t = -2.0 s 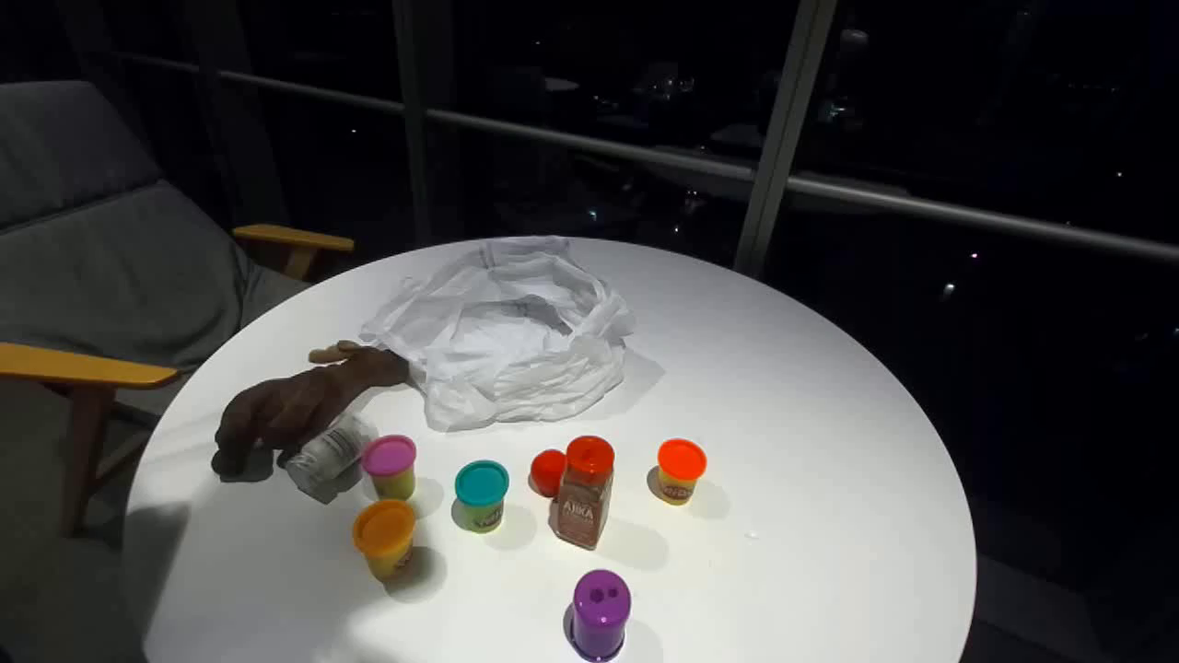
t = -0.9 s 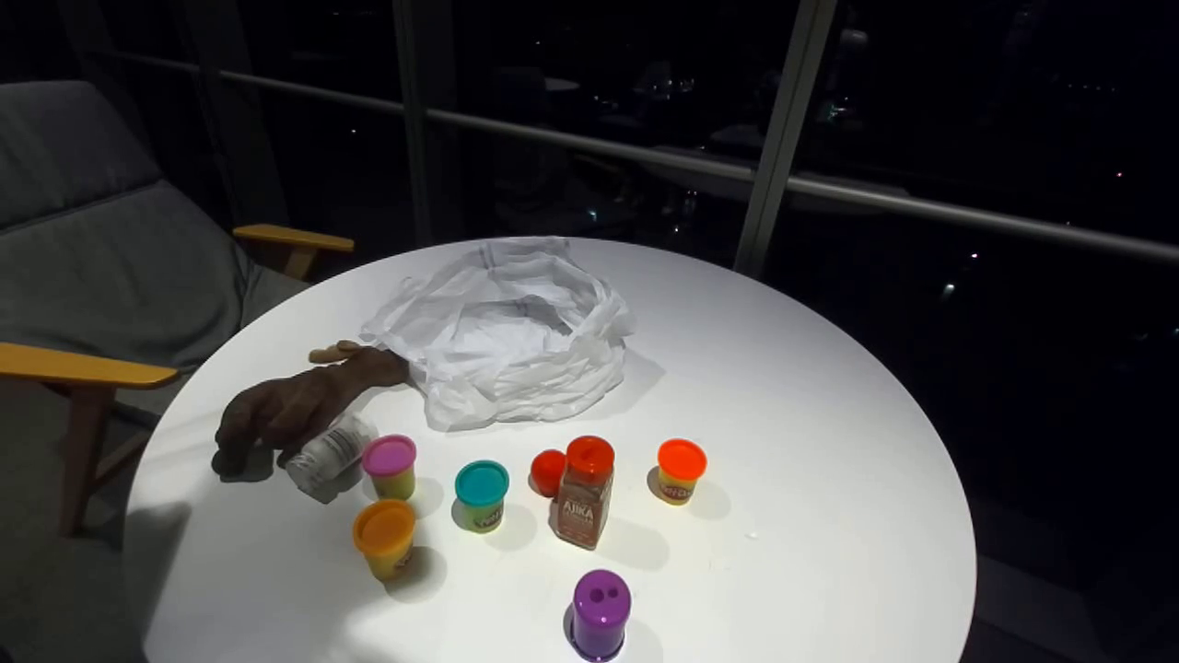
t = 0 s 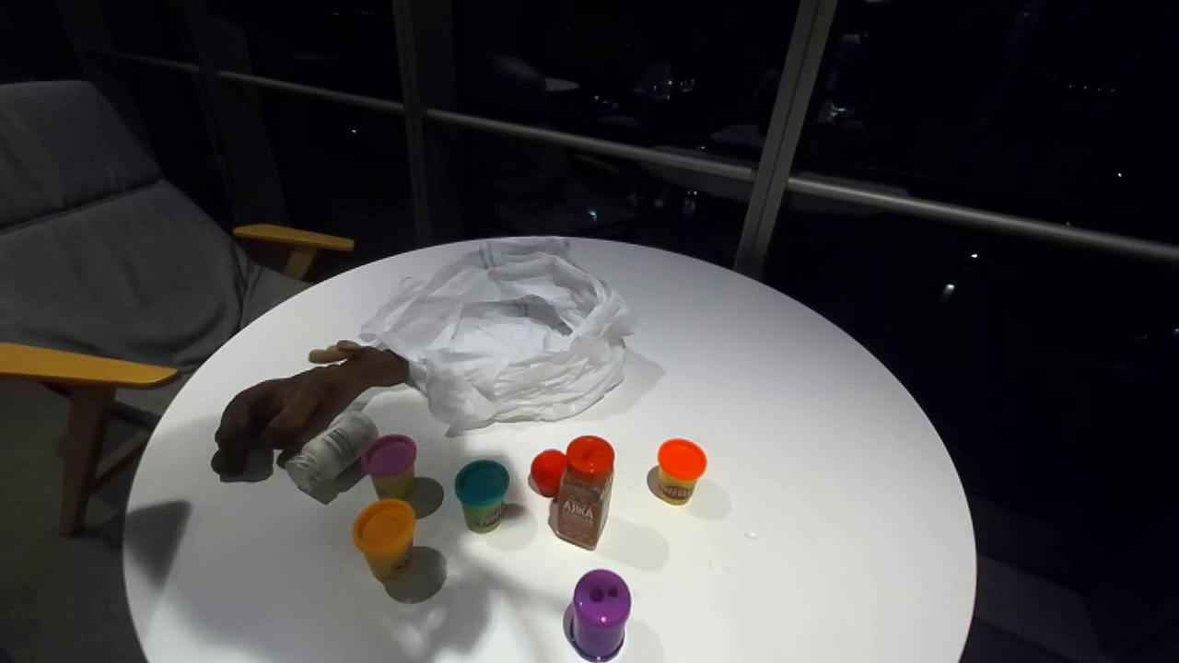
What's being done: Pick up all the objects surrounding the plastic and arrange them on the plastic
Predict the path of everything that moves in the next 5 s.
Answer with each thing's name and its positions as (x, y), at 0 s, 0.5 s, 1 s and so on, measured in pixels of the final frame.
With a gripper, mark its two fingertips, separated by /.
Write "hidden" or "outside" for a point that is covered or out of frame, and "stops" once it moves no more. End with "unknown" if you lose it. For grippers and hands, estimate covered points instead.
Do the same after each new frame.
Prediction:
red-lidded play dough tub: (680, 471) (680, 471) (680, 471) (680, 471) (680, 471) (680, 471) (653, 443) (602, 389) (551, 335) (544, 335) (555, 362)
gripper: (531, 75)/(286, 43) (596, 362)/(476, 318) (697, 402)/(606, 365) (733, 435)/(653, 400) (736, 472)/(663, 433) (721, 492)/(650, 451) (702, 492)/(662, 468) (694, 409)/(656, 390) (574, 324)/(540, 312) (560, 345)/(529, 334) (575, 380)/(544, 371)

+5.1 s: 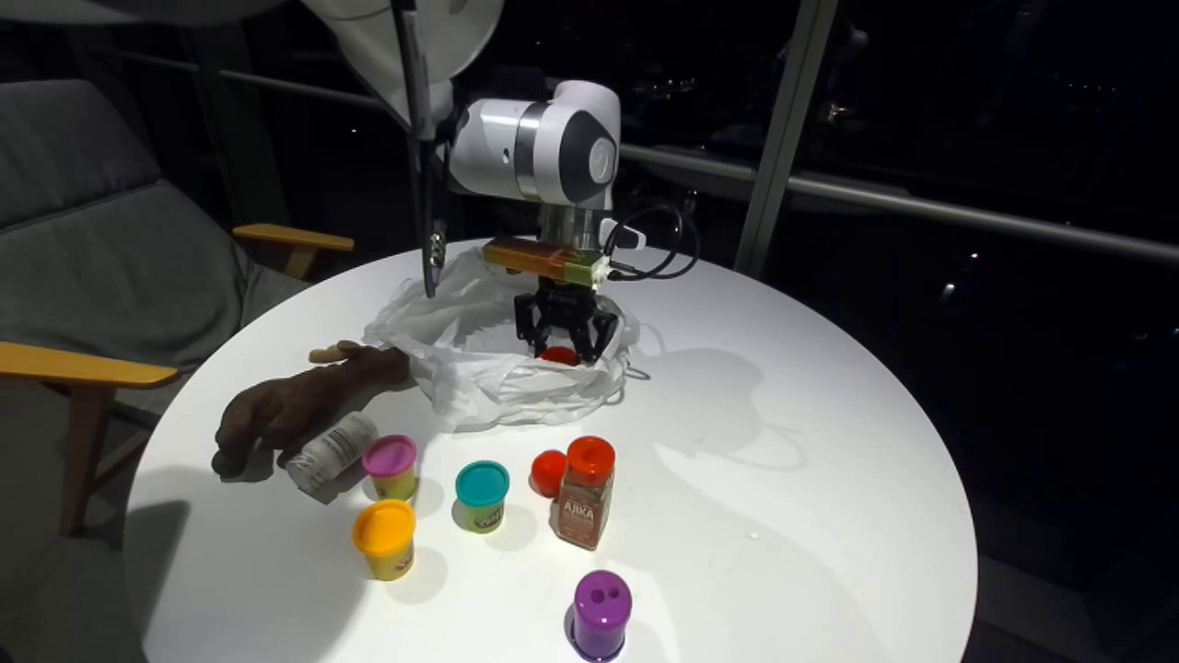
red-lidded play dough tub: (558, 370) (585, 379) (601, 385) (602, 387) (602, 387) (602, 387) hidden hidden hidden hidden hidden
white plastic bag: (509, 339) (531, 349) (545, 355) stops
gripper: (574, 385)/(543, 375) (600, 394)/(568, 385) (625, 387)/(579, 377) (631, 291)/(568, 277) (623, 306)/(550, 288) (633, 400)/(551, 375) (602, 494)/(502, 454) (592, 467)/(496, 440) (618, 462)/(525, 437) (641, 474)/(554, 443) (616, 488)/(569, 469)

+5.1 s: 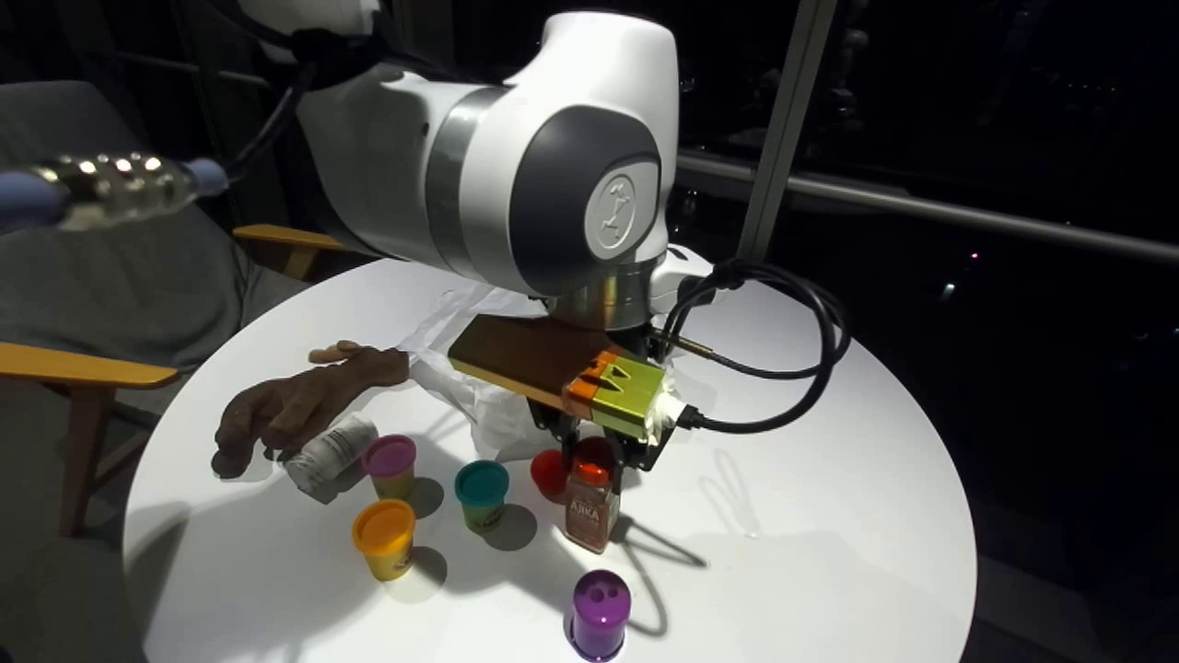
red-capped spice jar: (591, 495) (587, 432) (588, 382) (591, 335) (595, 297) (609, 317) (623, 336) (630, 346) stops
gripper: (615, 486)/(571, 468) (617, 439)/(570, 421) (593, 259)/(546, 251) (590, 294)/(552, 287) (616, 281)/(583, 275) (635, 308)/(603, 301) (651, 333)/(620, 325) (664, 316)/(611, 301) (646, 246)/(585, 232) (625, 295)/(556, 276) (594, 427)/(517, 397)

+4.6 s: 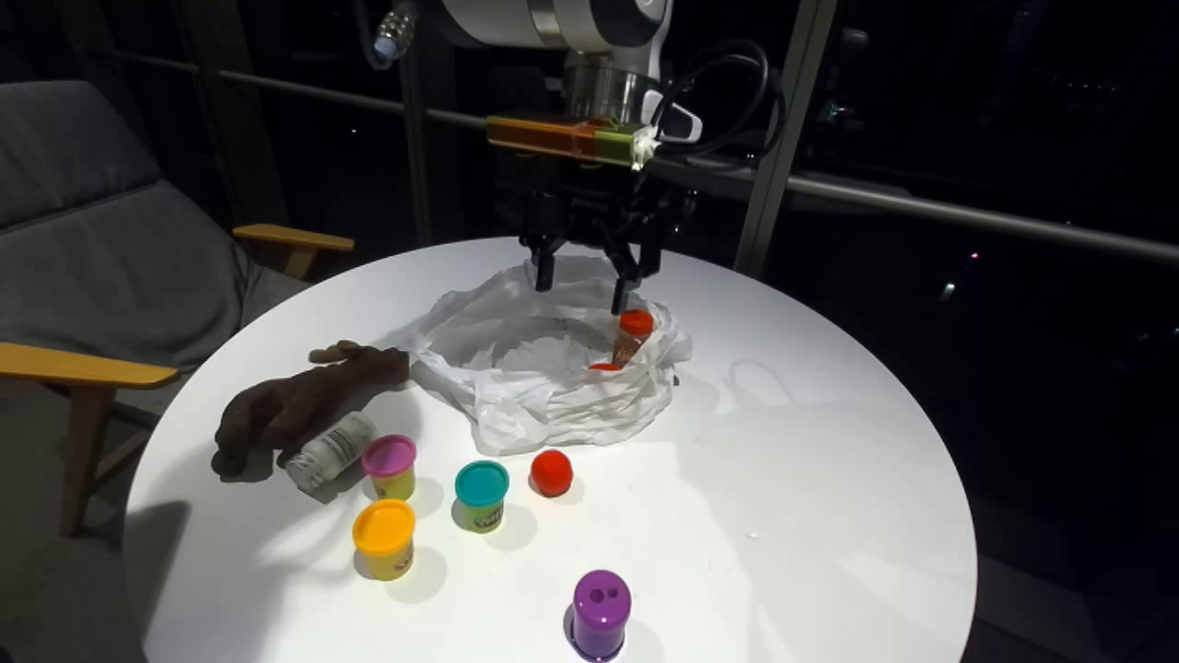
small red ball: (551, 473) (551, 473) (551, 473) (551, 473) (551, 473) (562, 454) (573, 436) (583, 408) (555, 317) (531, 331) (539, 356)
gripper: (618, 315)/(548, 295) (587, 457)/(508, 425) (578, 483)/(503, 450) (587, 472)/(513, 441) (599, 466)/(527, 436) (586, 490)/(516, 459) (573, 488)/(536, 472) (603, 428)/(567, 410) (571, 316)/(536, 303) (547, 351)/(514, 339) (556, 373)/(524, 362)

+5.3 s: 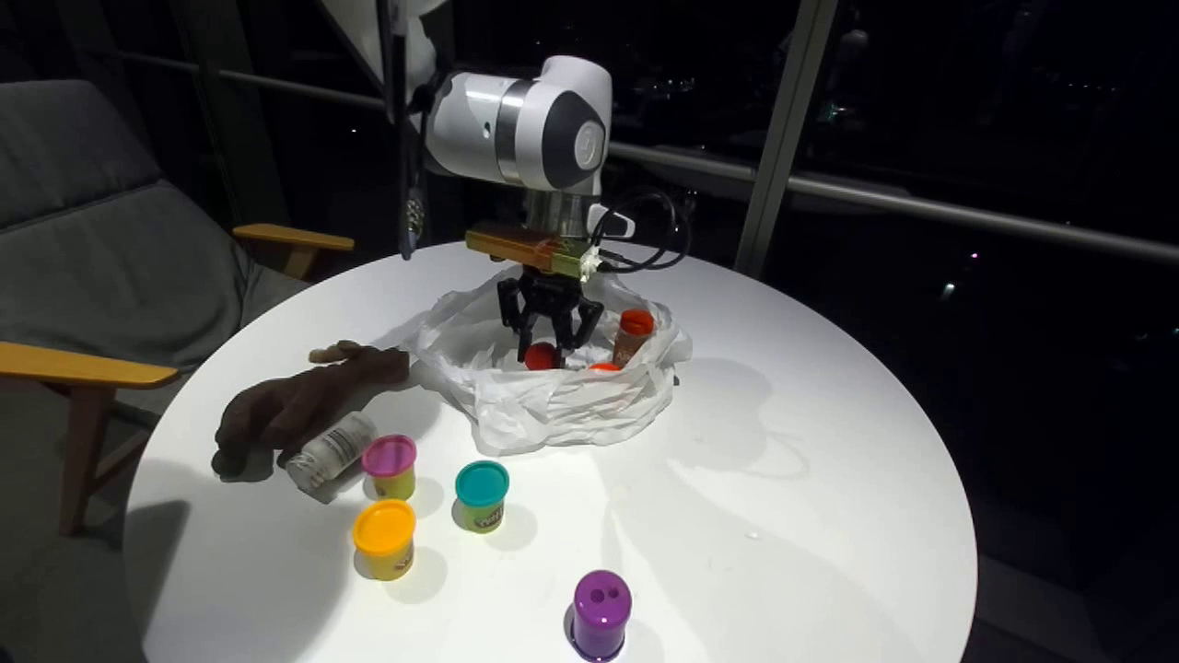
gripper: (557, 373)/(527, 362) (574, 349)/(520, 333) (566, 317)/(507, 299) (520, 353)/(452, 326) (549, 380)/(467, 363) (500, 489)/(405, 464) (509, 470)/(418, 447) (528, 476)/(440, 453) (535, 497)/(451, 474) (530, 510)/(447, 486) (516, 508)/(470, 495)

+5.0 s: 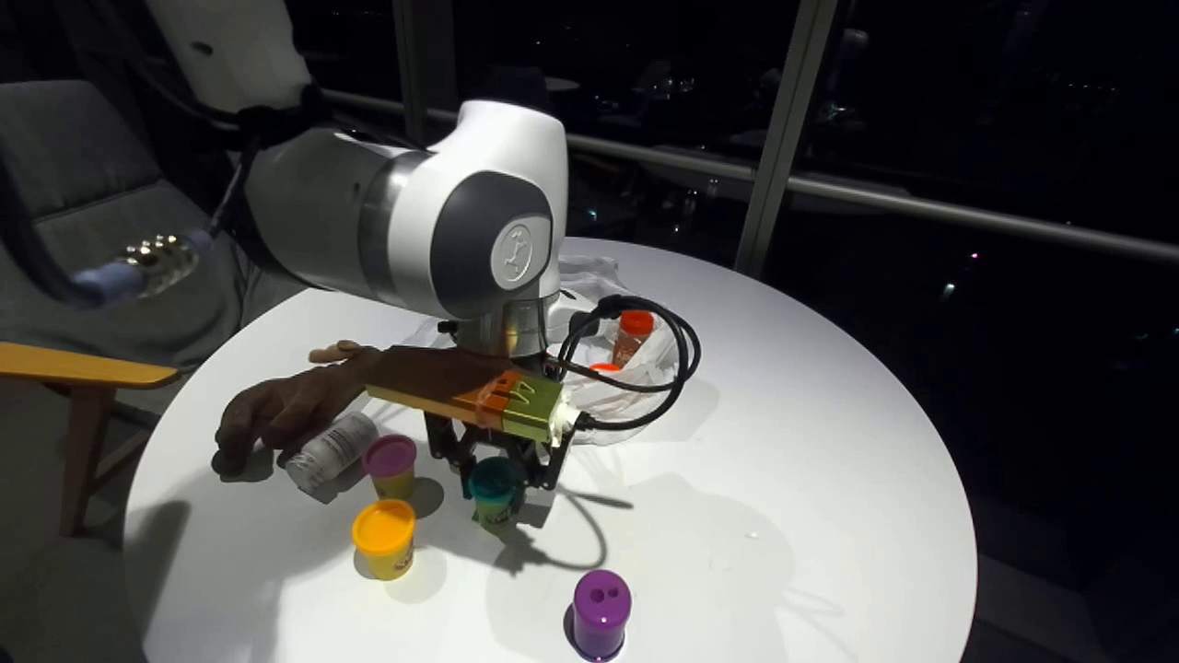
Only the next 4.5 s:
teal-lidded play dough tub: (496, 492) (510, 422) (499, 344) (524, 344) (541, 349) (549, 365) (552, 372) stops
gripper: (516, 508)/(470, 495) (532, 437)/(489, 427) (522, 356)/(480, 350) (547, 353)/(510, 348) (560, 355)/(525, 351) (566, 385)/(532, 380) (585, 329)/(523, 323) (554, 312)/(482, 303) (447, 385)/(361, 371) (387, 441)/(298, 430)

